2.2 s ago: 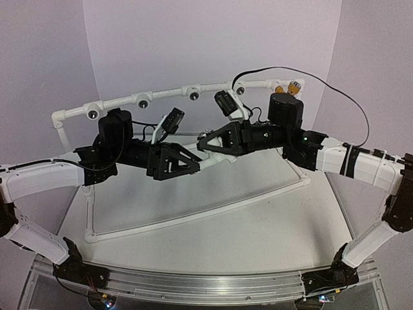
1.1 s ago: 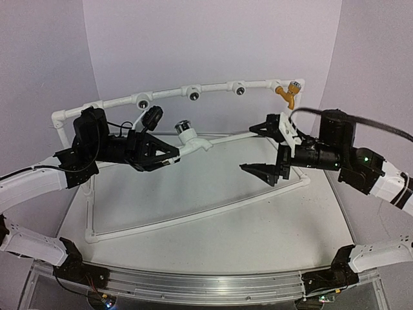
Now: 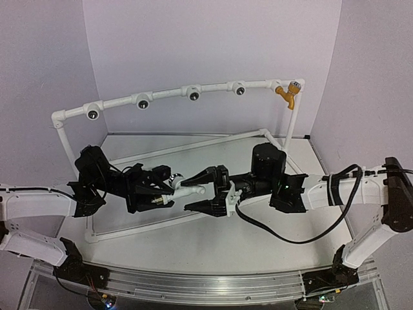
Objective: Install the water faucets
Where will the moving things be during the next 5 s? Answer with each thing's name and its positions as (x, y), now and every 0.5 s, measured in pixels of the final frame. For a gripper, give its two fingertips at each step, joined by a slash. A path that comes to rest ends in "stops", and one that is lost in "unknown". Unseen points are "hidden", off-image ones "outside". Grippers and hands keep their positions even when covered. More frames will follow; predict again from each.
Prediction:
white faucet with chrome knob: (179, 190) (190, 181) (201, 172) (203, 173) (197, 182) (191, 172) (190, 169) (189, 172) (207, 168) hidden hidden
left gripper: (174, 203)/(174, 192) (169, 177)/(169, 175) (164, 148)/(164, 156) (170, 149)/(170, 157) (186, 176)/(185, 175) (179, 168)/(179, 166) (178, 165)/(178, 164) (178, 167)/(178, 165) (176, 164)/(174, 162) (187, 177)/(185, 174) (208, 206)/(201, 207)
right gripper: (185, 208)/(181, 183) (192, 192)/(190, 175) (201, 177)/(202, 166) (201, 173)/(203, 167) (193, 181)/(195, 175) (188, 166)/(191, 161) (182, 164)/(183, 159) (178, 168)/(179, 164) (196, 163)/(198, 160) (239, 144)/(241, 139) (255, 129)/(256, 123)

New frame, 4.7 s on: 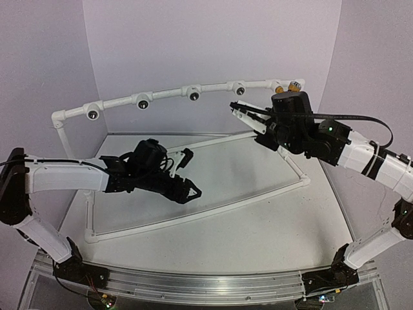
left gripper: (201, 194)/(198, 191) (214, 217)/(204, 221) (208, 217)/(194, 222) (209, 217)/(195, 222) (210, 218)/(195, 223) (211, 218)/(197, 223) stops
right gripper: (257, 133)/(258, 127) (254, 125)/(254, 119) (250, 107)/(250, 99) (249, 106)/(249, 99) (247, 105)/(248, 98) (247, 99)/(248, 93) (248, 99)/(249, 93) (247, 101)/(248, 94) (248, 101)/(249, 94) stops

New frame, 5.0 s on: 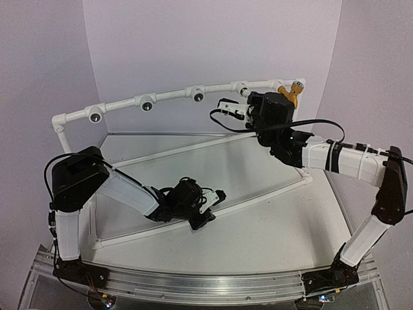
right gripper: (250, 100)/(251, 93) (247, 99)/(248, 92) (246, 98)/(248, 92) (246, 98)/(248, 91) (246, 98)/(249, 91) (246, 96)/(250, 90) (246, 96)/(250, 90) (245, 95)/(250, 89) (245, 94)/(250, 89) (244, 94)/(250, 88) (242, 91)/(248, 87)

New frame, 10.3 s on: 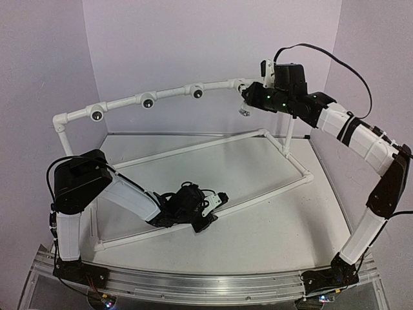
white faucet with chrome knob: (249, 100) (245, 99) (246, 98) (248, 97) (246, 94) (247, 93) (252, 96) (257, 100) stops
right gripper: (242, 94)/(249, 91) (239, 93)/(247, 95) (242, 91)/(249, 98) (245, 88)/(251, 99) (246, 87)/(250, 99) (249, 86)/(249, 100) (258, 86)/(253, 106) (268, 85)/(258, 112) (277, 98)/(280, 126) (270, 113)/(291, 115) (261, 119)/(283, 99)

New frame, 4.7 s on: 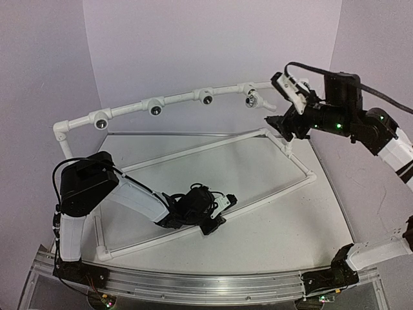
white faucet with chrome knob: (257, 101) (257, 101) (257, 101) hidden hidden (262, 99) (265, 100) stops
right gripper: (265, 119)/(293, 106) (258, 119)/(276, 94) (252, 118)/(263, 85) (250, 113)/(258, 91) (252, 102)/(263, 96) (259, 95)/(268, 99) (265, 88)/(274, 109) (281, 97)/(295, 115) (278, 120)/(281, 92) (267, 117)/(274, 93) (261, 111)/(274, 99)

